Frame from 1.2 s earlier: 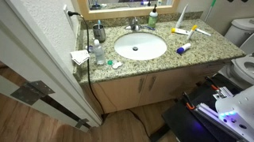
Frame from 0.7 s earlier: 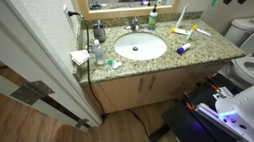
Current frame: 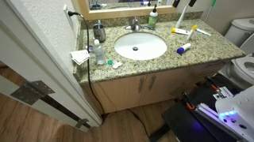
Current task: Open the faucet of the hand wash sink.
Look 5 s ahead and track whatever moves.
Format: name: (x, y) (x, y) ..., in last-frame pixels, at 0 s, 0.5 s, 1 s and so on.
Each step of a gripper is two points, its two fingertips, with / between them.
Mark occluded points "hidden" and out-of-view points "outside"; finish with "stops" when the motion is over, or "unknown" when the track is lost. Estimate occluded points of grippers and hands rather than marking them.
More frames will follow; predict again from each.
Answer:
gripper: (190, 5)/(175, 6) (186, 8)/(171, 11) (167, 6)/(153, 6) (166, 5)/(151, 5) (152, 4)/(139, 3) (148, 2)/(136, 2) (145, 11)/(133, 12) (143, 16)/(132, 17) (142, 17)/(132, 18) (142, 21)/(133, 22) (138, 21)/(134, 22)

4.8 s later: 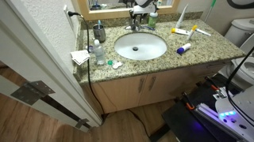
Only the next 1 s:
gripper: (140, 22)/(134, 22) (137, 20)/(134, 20) (136, 13)/(133, 12)

